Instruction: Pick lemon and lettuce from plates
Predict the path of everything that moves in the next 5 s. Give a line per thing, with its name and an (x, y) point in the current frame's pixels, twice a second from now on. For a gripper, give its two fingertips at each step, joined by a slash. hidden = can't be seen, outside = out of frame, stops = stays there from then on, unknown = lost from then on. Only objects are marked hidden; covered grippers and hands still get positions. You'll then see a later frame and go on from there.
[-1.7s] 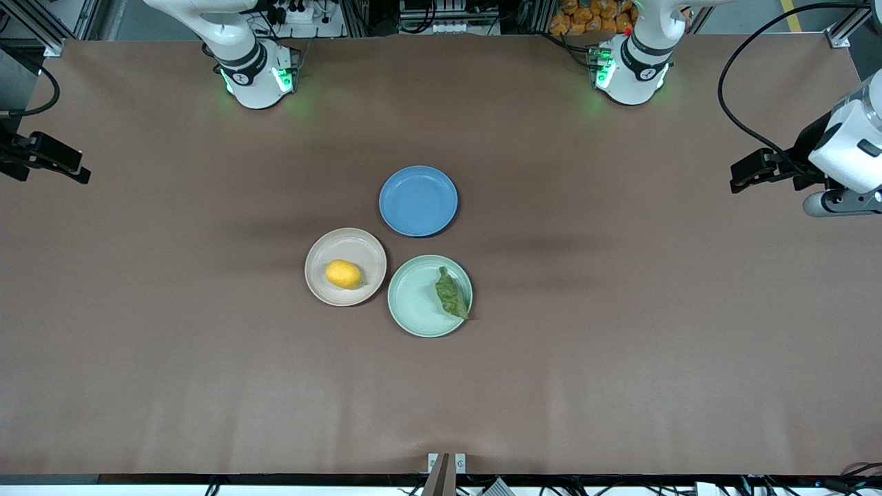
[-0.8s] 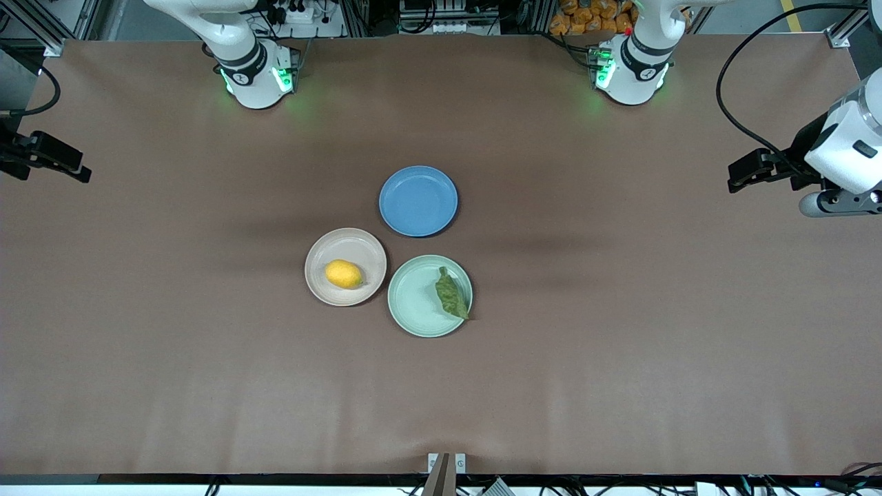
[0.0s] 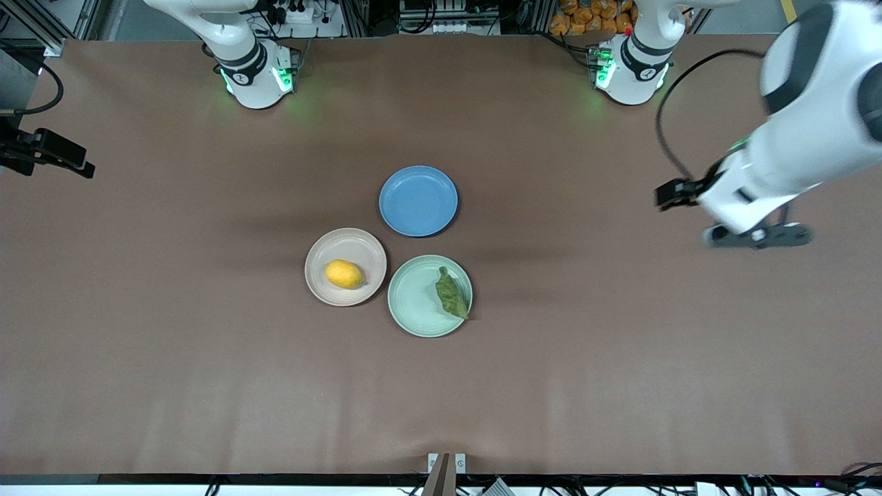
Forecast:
green lettuce leaf: (451, 293) (451, 293) (451, 293) (451, 293) (451, 293) (451, 293) (451, 293) (451, 293) (453, 294) (462, 296) (477, 299)
robot's left gripper: (663, 207)/(716, 206) (570, 247)/(614, 242) (519, 272)/(558, 263) (482, 278)/(519, 268) (451, 286)/(486, 274) (440, 297)/(473, 285) (442, 301)/(470, 290) (452, 299)/(457, 297) (455, 301)/(458, 300) (464, 303)/(465, 303) (486, 305)/(487, 304)
robot's right gripper: (35, 170)/(91, 173) (62, 174)/(116, 174) (104, 201)/(155, 201) (141, 222)/(190, 222) (171, 236)/(217, 235) (234, 250)/(277, 255) (247, 260)/(289, 266) (252, 267)/(292, 271) (268, 264)/(307, 267) (297, 255)/(334, 261) (315, 257)/(350, 266)

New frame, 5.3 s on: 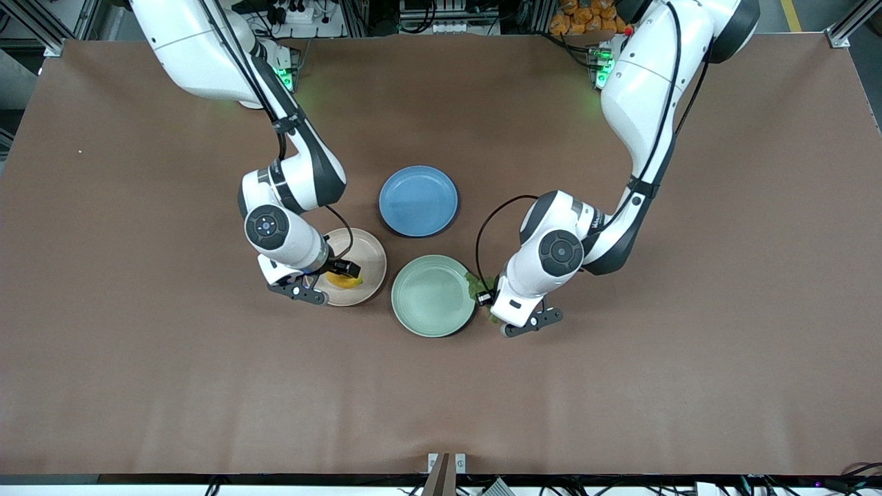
yellow lemon: (342, 276) (335, 279) (328, 283) (321, 287) (325, 289) (313, 295) (293, 301) (247, 304) (201, 303) (183, 299) (190, 294)
green lettuce leaf: (484, 298) (520, 292) (556, 285) (592, 279) (625, 268) (637, 262) (643, 259) (640, 270) (631, 285) (617, 293) (617, 293)
robot's left gripper: (492, 301)/(493, 301) (515, 302)/(516, 301) (550, 298)/(551, 298) (591, 291)/(592, 291) (628, 280)/(630, 280) (646, 276)/(647, 276) (644, 268)/(645, 268) (641, 272)/(644, 272) (637, 276)/(657, 276) (630, 278)/(671, 279) (631, 281)/(672, 282)
robot's right gripper: (317, 263)/(351, 273) (319, 269)/(352, 281) (319, 271)/(351, 283) (306, 278)/(335, 294) (309, 281)/(336, 297) (314, 285)/(341, 303) (286, 290)/(312, 309) (235, 298)/(263, 313) (179, 298)/(208, 308) (168, 297)/(198, 304) (163, 299)/(197, 305)

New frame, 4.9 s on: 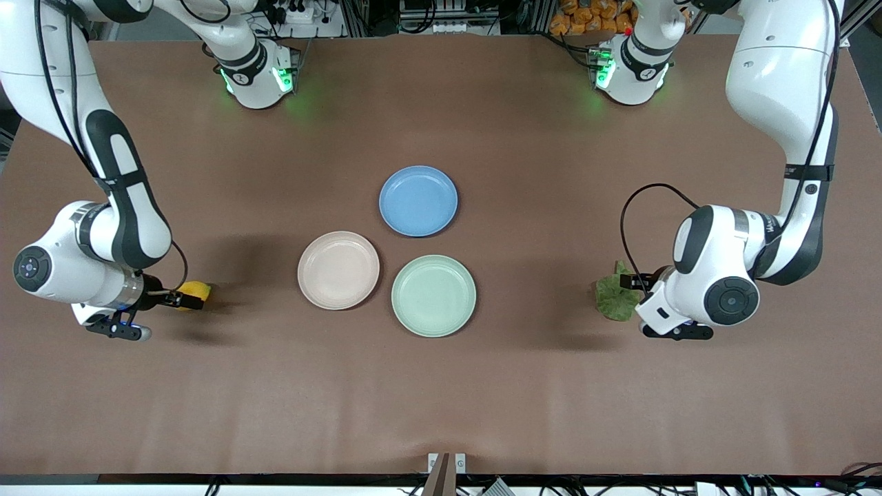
robot's left gripper: (630, 280)/(671, 280) (638, 284)/(682, 285) (652, 282)/(698, 282) (672, 263)/(721, 261) (701, 235)/(754, 231) (724, 197)/(782, 194) (736, 175)/(796, 172) (735, 177)/(793, 173) (737, 182)/(794, 177) stops
robot's right gripper: (167, 298)/(199, 305) (158, 297)/(192, 302) (150, 265)/(188, 268) (122, 214)/(161, 218) (21, 161)/(74, 166) outside/(47, 183) (9, 187)/(65, 191) (7, 182)/(66, 183) stops

